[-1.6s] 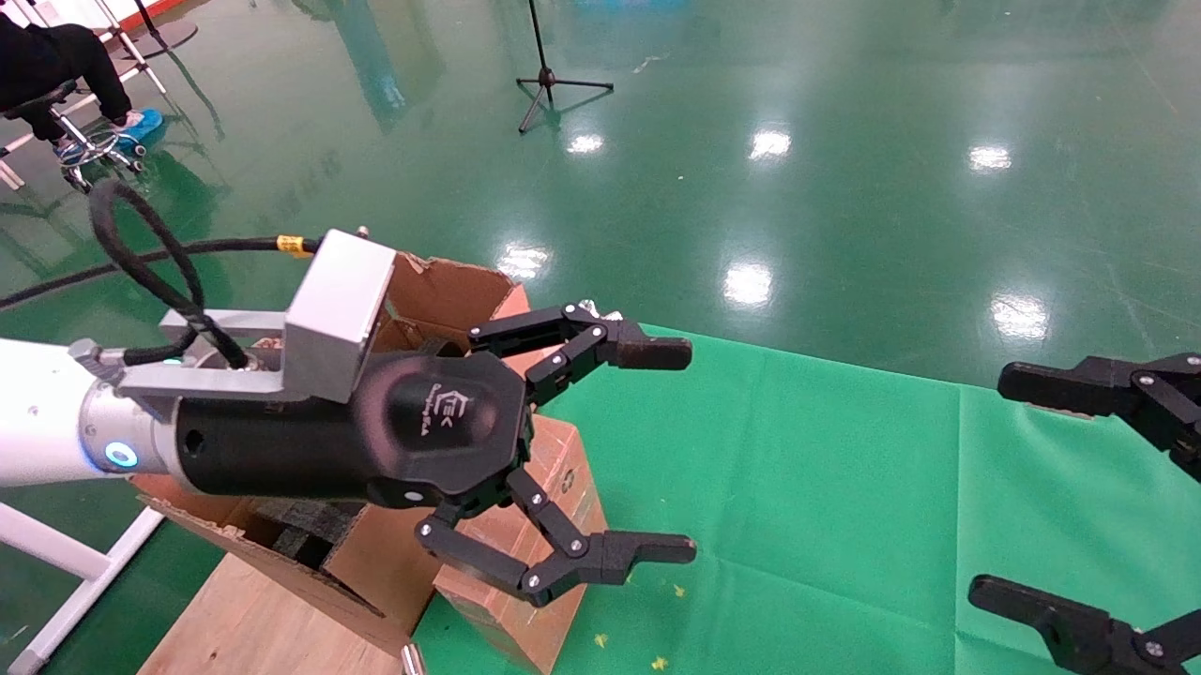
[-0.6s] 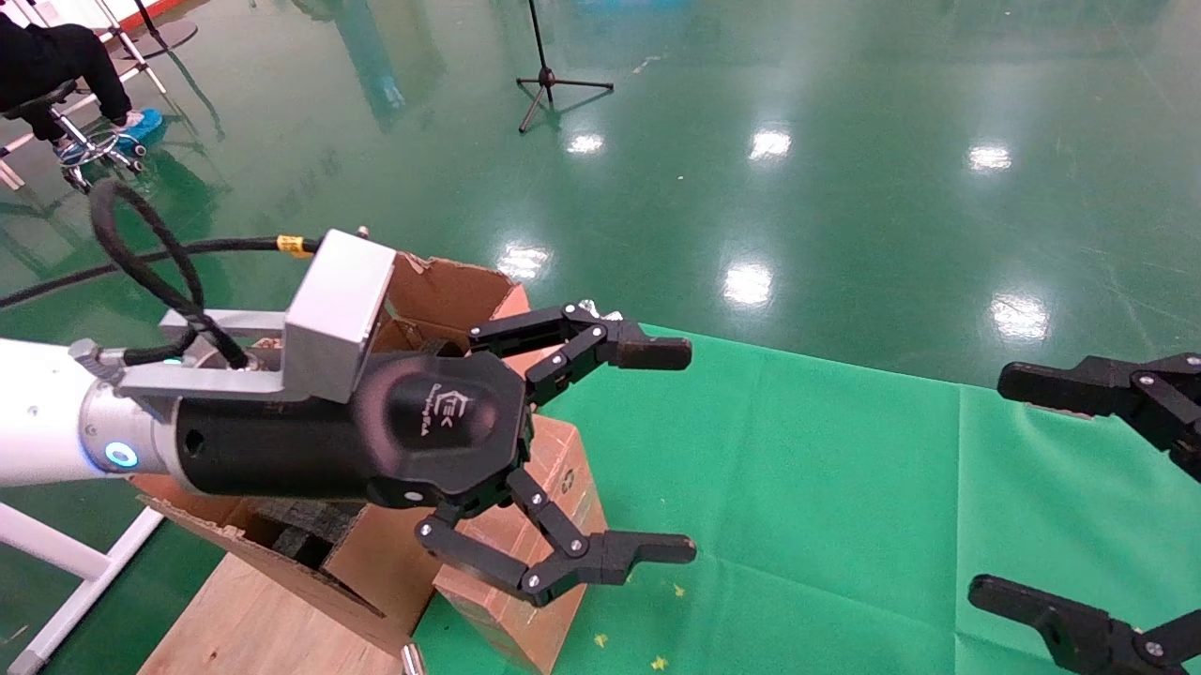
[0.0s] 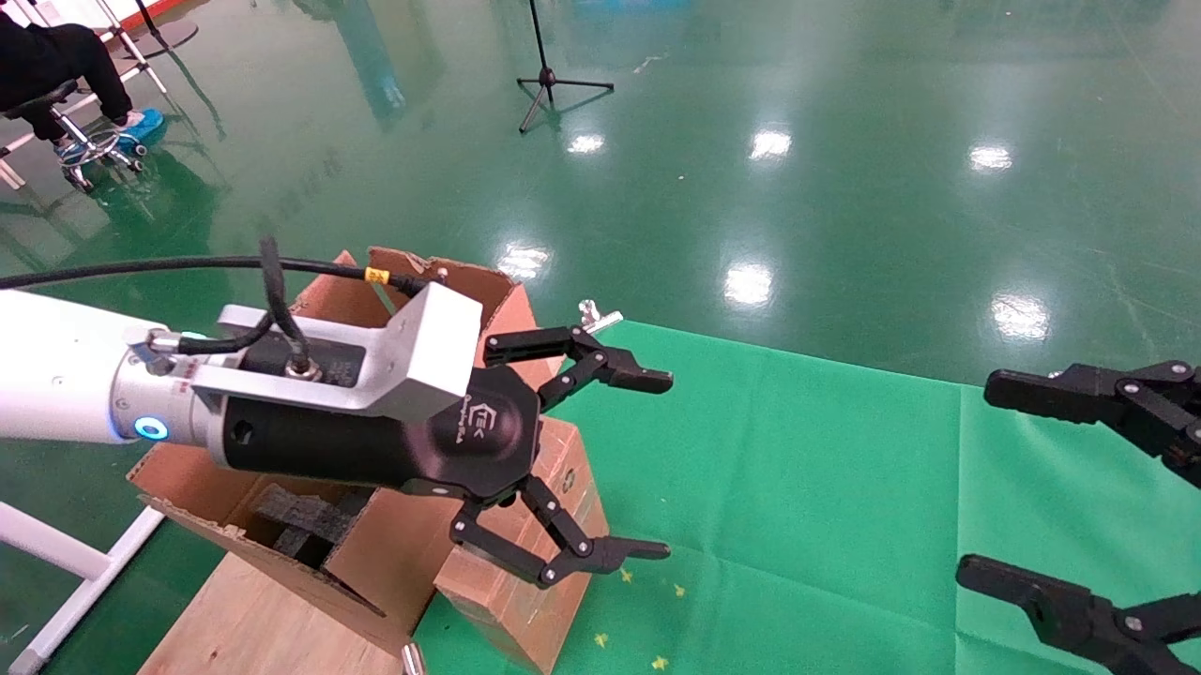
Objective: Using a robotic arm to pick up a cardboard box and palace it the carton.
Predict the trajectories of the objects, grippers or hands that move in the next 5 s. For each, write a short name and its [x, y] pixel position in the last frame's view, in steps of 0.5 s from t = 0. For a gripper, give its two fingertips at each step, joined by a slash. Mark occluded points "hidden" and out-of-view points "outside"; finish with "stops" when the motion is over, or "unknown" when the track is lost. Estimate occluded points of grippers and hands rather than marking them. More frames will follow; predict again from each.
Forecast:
small taped cardboard box: [524, 544] [524, 544] [524, 544] [524, 544] [524, 544] [524, 544] [520, 542] [539, 422] [393, 298] [286, 339] [282, 367]
robot's left gripper: [652, 571]/[662, 431] [597, 458]/[590, 362] [574, 442]/[536, 379] [573, 519]/[530, 460] [557, 549]/[521, 482] [557, 548]/[522, 483] [556, 540]/[531, 494] [538, 390]/[526, 371] [356, 209]/[346, 195] [295, 340]/[286, 329] [293, 344]/[283, 336]

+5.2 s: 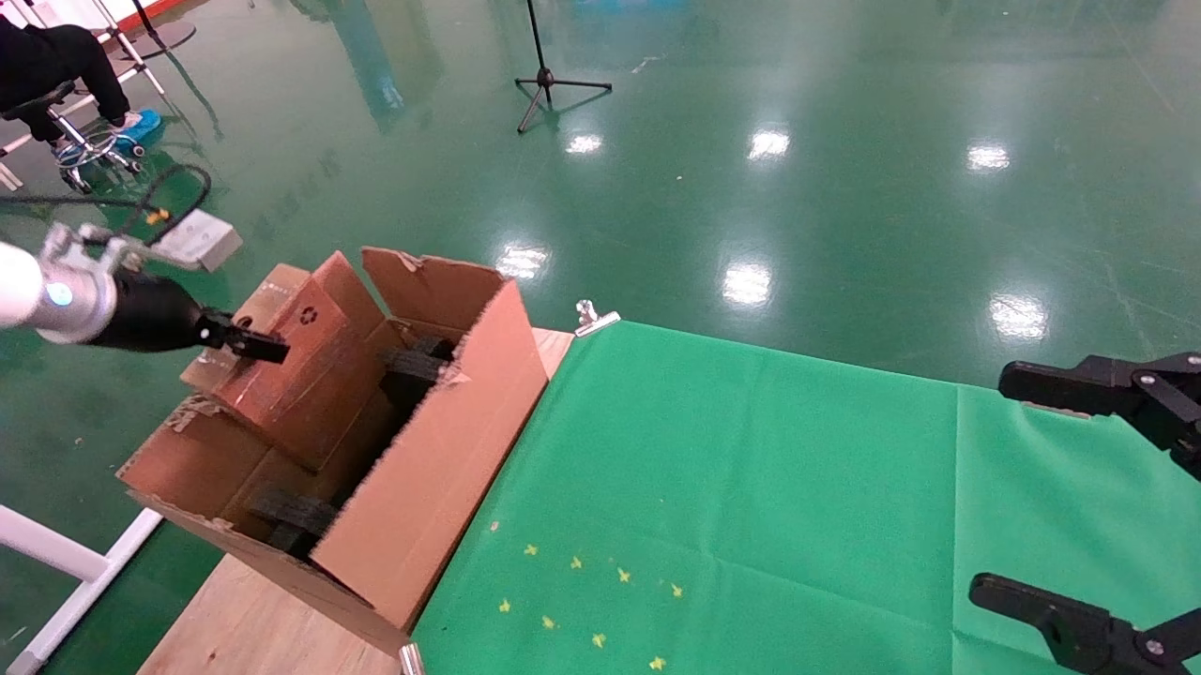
small taped cardboard box: [287, 366] [282, 397] [307, 426] [325, 440] [328, 445] [329, 446] [340, 456] [360, 477] stops
large open carton: [343, 441] [320, 434] [342, 441] stops
robot's left gripper: [289, 355]/[278, 348] [297, 398]/[288, 392] [321, 422]/[312, 416] [346, 448]/[338, 442] [353, 461]/[345, 456] [353, 460]/[345, 456] [364, 430]/[343, 419] [377, 331]/[338, 309] [418, 321]/[377, 287] [504, 330]/[469, 283] [576, 361]/[548, 293]

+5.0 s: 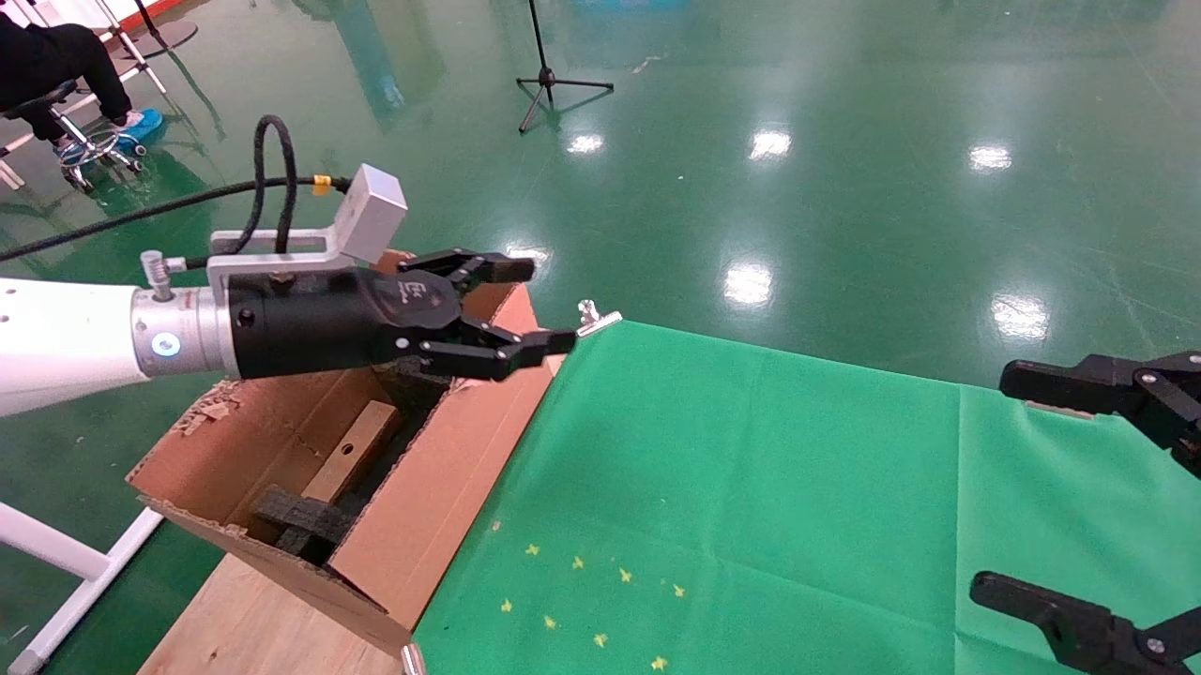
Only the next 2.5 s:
robot's left gripper: [576, 361]/[548, 293] [647, 447]/[633, 336] [688, 610]/[696, 426] [688, 613]/[697, 427] [687, 603]/[695, 422] [687, 600]/[694, 421]

